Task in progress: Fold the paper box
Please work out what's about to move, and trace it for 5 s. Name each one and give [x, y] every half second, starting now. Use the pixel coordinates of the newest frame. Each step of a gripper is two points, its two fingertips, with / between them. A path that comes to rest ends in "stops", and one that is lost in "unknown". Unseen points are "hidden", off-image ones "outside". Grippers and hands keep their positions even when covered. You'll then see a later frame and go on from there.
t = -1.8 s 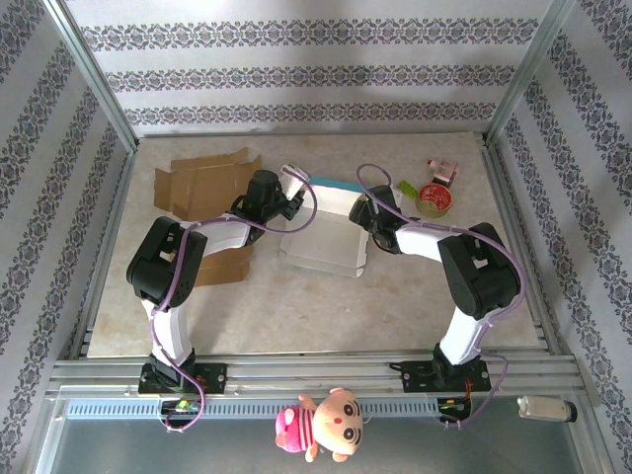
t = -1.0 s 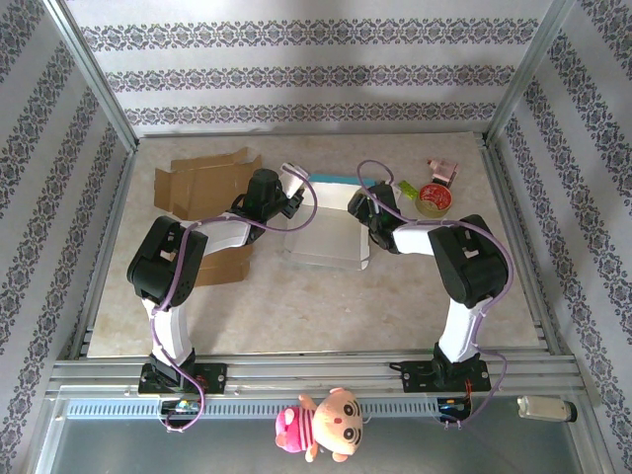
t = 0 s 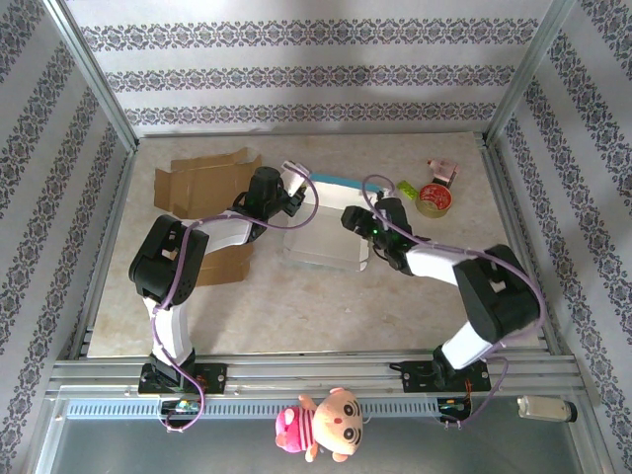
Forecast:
blue and white paper box: [329, 222] [330, 226] [328, 235] [329, 239] [329, 232] [329, 228] [329, 226] [328, 225] stops
robot's left gripper: [301, 184]/[302, 185] [295, 188]/[303, 195] [301, 193]/[301, 194] [305, 193]/[306, 193] [302, 194]/[309, 202] [288, 201]/[298, 210] [298, 192]/[305, 199] [302, 192]/[304, 194] [306, 186]/[308, 188] [306, 180]/[307, 181] [291, 191]/[307, 199]
robot's right gripper: [348, 213]/[367, 222] [355, 212]/[380, 219] [349, 193]/[378, 187] [336, 205]/[348, 188] [343, 195]/[345, 191] [343, 194]/[344, 190] [340, 194]/[342, 190] [339, 195]/[340, 191] stops

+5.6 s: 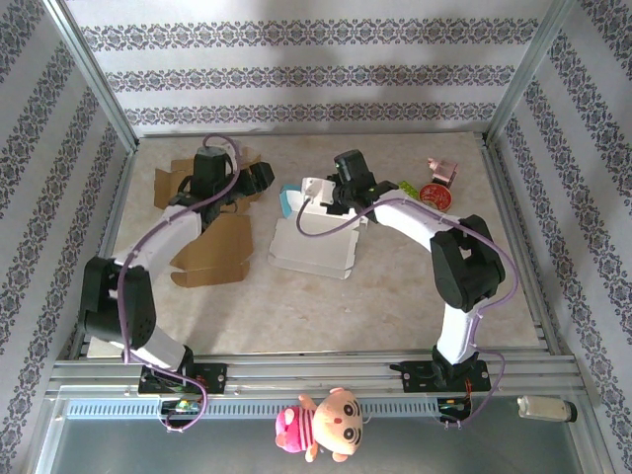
robot's left gripper: [252, 179]/[271, 172] [273, 194]/[287, 186] [276, 198]/[284, 192] [277, 197]/[283, 192] [277, 197]/[283, 192] stops
robot's right gripper: [322, 197]/[323, 190] [319, 199]/[319, 191] [319, 199]/[320, 191] [317, 207]/[319, 181] [335, 167]/[355, 162] [344, 186]/[359, 195] [344, 186]/[361, 196] [355, 196]/[375, 201] [383, 200]/[396, 190] [365, 212]/[369, 202] [353, 213]/[355, 204]

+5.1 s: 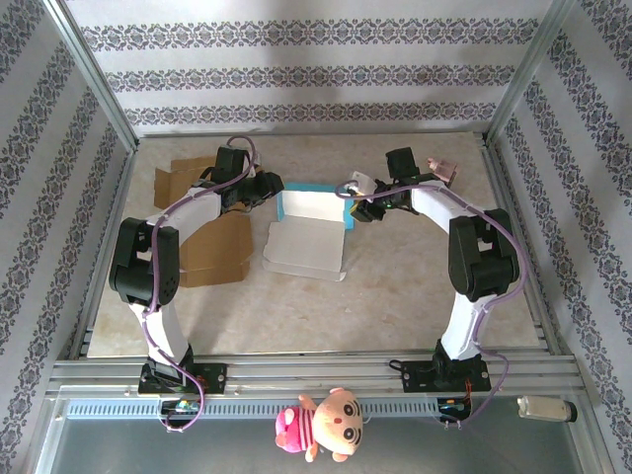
blue and white paper box: [309, 231] [308, 229] [305, 230] [301, 232] [300, 232] [301, 230] [303, 227] [307, 222] [309, 223] [321, 226] [366, 223]
robot's left gripper: [277, 192]/[283, 188] [275, 191]/[283, 186] [263, 195]/[284, 186] [244, 208]/[263, 201] [257, 200]/[270, 189] [260, 198]/[268, 189] [261, 197]/[269, 189] [263, 198]/[270, 190] [264, 199]/[271, 191] [244, 189]/[262, 175] [226, 200]/[247, 186]
robot's right gripper: [350, 212]/[353, 202] [348, 206]/[351, 200] [340, 205]/[343, 200] [339, 205]/[341, 200] [336, 205]/[338, 201] [331, 203]/[335, 197] [328, 195]/[334, 191] [329, 193]/[337, 190] [331, 199]/[337, 198] [344, 191]/[345, 191] [335, 202]/[335, 202]

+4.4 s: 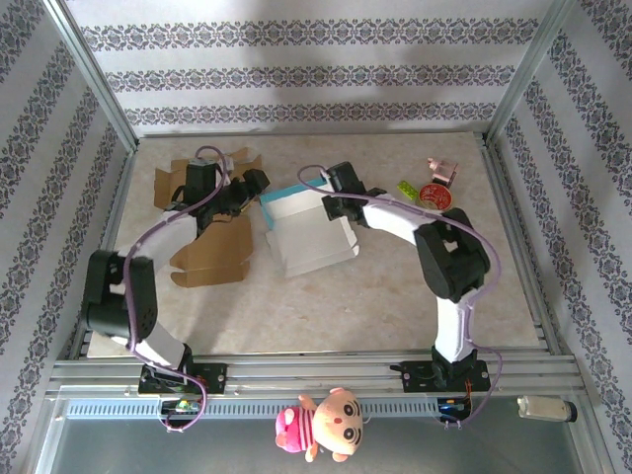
blue and white paper box: [308, 226] [372, 223] [340, 224] [331, 229] [324, 232] [324, 232] [323, 232] [322, 232] [319, 221] [318, 201] [318, 199]
robot's left gripper: [253, 197]/[269, 182] [225, 190]/[247, 177] [225, 202]/[246, 188] [217, 204]/[239, 191] [222, 201]/[249, 199] [263, 200]/[284, 217] [269, 199]/[288, 216] [283, 195]/[291, 202] [291, 194]/[291, 194] [279, 167]/[279, 167] [283, 178]/[283, 178]
robot's right gripper: [337, 199]/[337, 199] [344, 188]/[343, 188] [304, 225]/[303, 225] [290, 241]/[279, 232] [293, 239]/[285, 218] [346, 200]/[376, 190] [354, 223]/[373, 219] [359, 217]/[369, 213] [363, 203]/[363, 203] [350, 170]/[351, 170] [351, 184]/[351, 184]

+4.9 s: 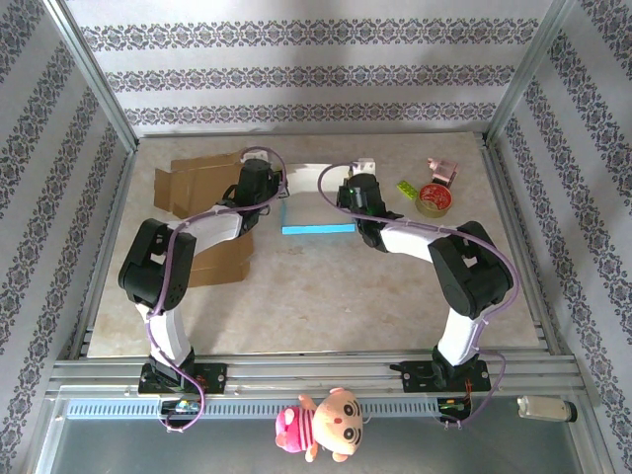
blue and white paper box: [318, 199] [320, 201] [325, 212] [326, 222] [326, 222] [328, 223] stops
robot's left gripper: [282, 176]/[282, 176] [285, 186]/[285, 186] [286, 200]/[294, 198] [284, 215]/[296, 212] [271, 180]/[281, 175] [283, 212]/[287, 209] [281, 228]/[287, 223] [290, 230]/[295, 226] [289, 234]/[298, 228] [289, 225]/[298, 218] [289, 223]/[298, 213]
robot's right gripper: [349, 180]/[350, 180] [352, 190]/[353, 190] [346, 195]/[364, 196] [343, 201]/[371, 202] [359, 158]/[386, 163] [347, 204]/[370, 208] [351, 219]/[376, 220] [354, 219]/[379, 220] [353, 222]/[377, 224] [357, 215]/[365, 218] [362, 217]/[364, 219]

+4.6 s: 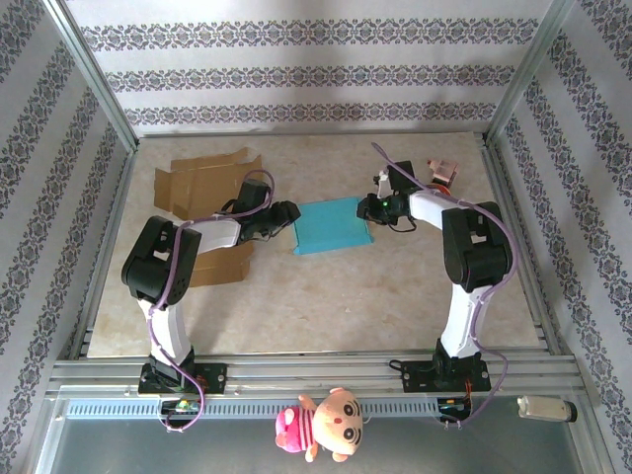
blue and white paper box: [332, 225] [332, 222] [332, 220] [333, 216] [324, 205] [317, 198] [319, 195] [317, 202] [314, 233] [317, 243] [317, 243]
robot's left gripper: [288, 222]/[298, 215] [289, 223]/[297, 213] [296, 218]/[300, 207] [311, 216]/[313, 210] [303, 205]/[306, 198] [298, 201]/[300, 194] [296, 194]/[298, 186] [272, 187]/[279, 171] [209, 181]/[234, 180] [223, 208]/[247, 208] [254, 213]/[274, 217]
robot's right gripper: [358, 215]/[364, 217] [364, 218]/[366, 219] [366, 218]/[367, 219] [366, 215]/[369, 219] [332, 200]/[359, 188] [319, 237]/[328, 204] [324, 212]/[327, 194] [324, 208]/[327, 197] [322, 236]/[321, 226] [328, 248]/[325, 228] [347, 201]/[358, 194]

